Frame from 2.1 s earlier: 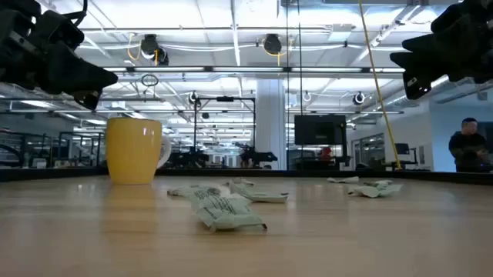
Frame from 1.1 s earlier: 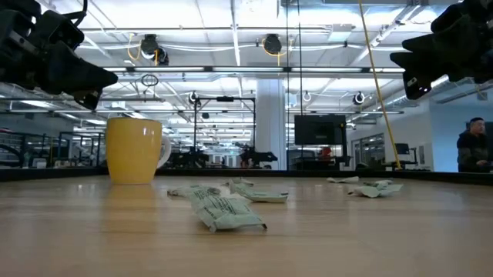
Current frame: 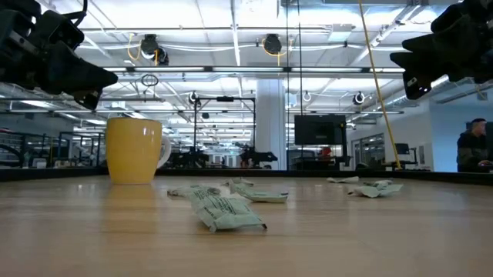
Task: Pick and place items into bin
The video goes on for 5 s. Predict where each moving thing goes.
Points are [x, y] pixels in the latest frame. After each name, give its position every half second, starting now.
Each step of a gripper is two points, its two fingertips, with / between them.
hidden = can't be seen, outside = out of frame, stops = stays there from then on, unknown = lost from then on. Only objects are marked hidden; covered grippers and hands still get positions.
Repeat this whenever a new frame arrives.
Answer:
robot's left gripper: [115, 79]/[114, 78] [115, 79]/[114, 78] [115, 79]/[114, 78] [118, 79]/[116, 77] [118, 80]/[116, 79] [120, 81]/[119, 80] [123, 83]/[122, 81] [129, 63]/[129, 61] [130, 34]/[129, 32] [132, 33]/[132, 31] [133, 43]/[132, 41]
robot's right gripper: [404, 68]/[394, 78] [404, 68]/[394, 78] [404, 68]/[394, 78] [404, 68]/[394, 77] [404, 68]/[394, 78] [404, 68]/[394, 78] [404, 65]/[394, 74] [407, 7]/[396, 19] [348, 23]/[345, 28] [350, 152]/[350, 149] [352, 179]/[352, 175]

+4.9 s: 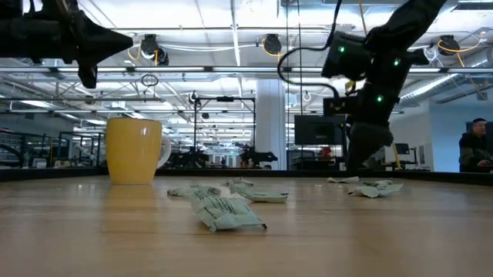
pale green wrapped packet: [344, 180] [343, 180] [344, 176] [348, 170] hidden hidden hidden hidden hidden hidden hidden
robot's left gripper: [133, 42]/[132, 40] [133, 49]/[133, 47] [133, 55]/[132, 54] [132, 63]/[132, 62] [131, 65]/[130, 64] [130, 69]/[130, 68] [130, 69]/[130, 67] [130, 68]/[130, 66] [130, 62]/[129, 61] [165, 36]/[165, 35] [217, 95]/[216, 95]
robot's right gripper: [350, 173]/[350, 169] [353, 184]/[353, 180] [355, 188]/[355, 188] [379, 148]/[379, 148] outside outside outside outside outside outside [382, 37]/[379, 38]

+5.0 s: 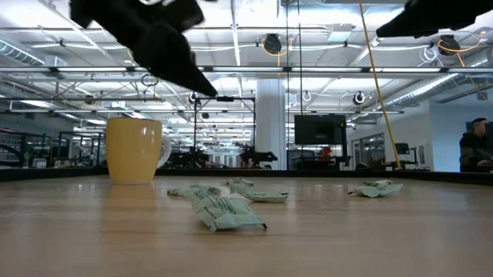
pale green wrapped packet: [238, 183] [238, 183] [239, 177] [241, 163] [110, 58] hidden hidden hidden hidden hidden hidden
robot's left gripper: [217, 95]/[216, 95] [240, 163]/[240, 169] [240, 176]/[240, 182] [239, 176]/[239, 176] [161, 44]/[161, 44] outside outside outside outside outside [134, 24]/[134, 22]
robot's right gripper: [382, 37]/[379, 38] [373, 43]/[371, 45] [373, 43]/[371, 45] [373, 43]/[371, 45] [374, 44]/[371, 46] [373, 45]/[371, 46] [372, 43]/[370, 44] [370, 35]/[367, 36] [371, 34]/[368, 37] [379, 123]/[373, 124] [389, 176]/[383, 171]

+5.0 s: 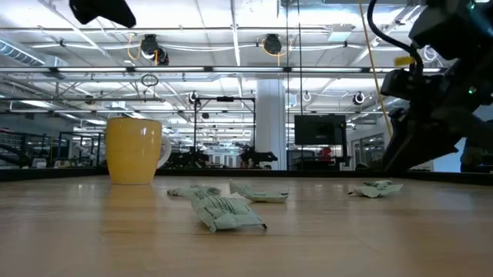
robot's left gripper: [134, 24]/[134, 22] [151, 41]/[152, 40] [152, 41]/[152, 41] [152, 42]/[153, 40] [158, 40]/[158, 39] [156, 41]/[156, 40] [153, 47]/[152, 45] [169, 112]/[167, 111] [182, 179]/[172, 185] [182, 194]/[176, 198] [169, 140]/[168, 140]
robot's right gripper: [389, 176]/[383, 171] [389, 190]/[386, 187] [380, 183]/[379, 182] outside outside outside outside outside [417, 61]/[405, 69] [419, 75]/[407, 84] [404, 60]/[394, 71]

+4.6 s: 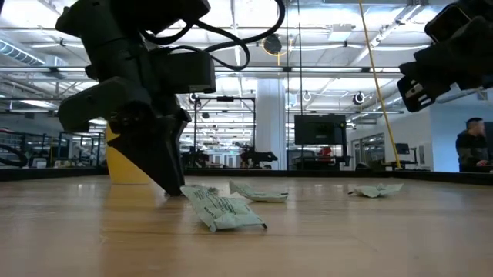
pale green wrapped packet: [376, 191] [376, 191] [376, 191] [376, 191] [376, 191] [376, 191] [377, 191] [384, 191] [397, 173] [379, 96] hidden
robot's left gripper: [180, 194]/[177, 197] [157, 111]/[157, 111] outside outside outside outside [30, 45]/[4, 30] [55, 53]/[36, 40] [54, 53]/[35, 41] [59, 52]/[40, 40] [59, 51]/[41, 38]
robot's right gripper: [416, 66]/[404, 75] [398, 56]/[388, 66] [384, 82]/[374, 91] [376, 64]/[366, 74] [348, 79]/[343, 88] [341, 139]/[334, 142] [379, 182]/[375, 183] [384, 196]/[381, 196] [384, 185]/[384, 185] [368, 82]/[368, 82] [463, 37]/[463, 37]

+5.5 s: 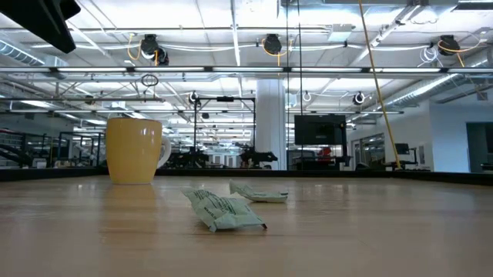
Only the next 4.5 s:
robot's left gripper: [71, 48]/[54, 37] [71, 48]/[55, 37] [79, 29]/[62, 14] [83, 21]/[62, 5] [113, 31]/[100, 20] [151, 54]/[147, 48] [184, 43]/[179, 34] [206, 105]/[201, 102] [227, 135]/[226, 132] [236, 185]/[237, 187]
robot's right gripper: outside outside outside outside outside outside outside [429, 76]/[417, 84] [369, 87]/[364, 93] [341, 80]/[337, 84]

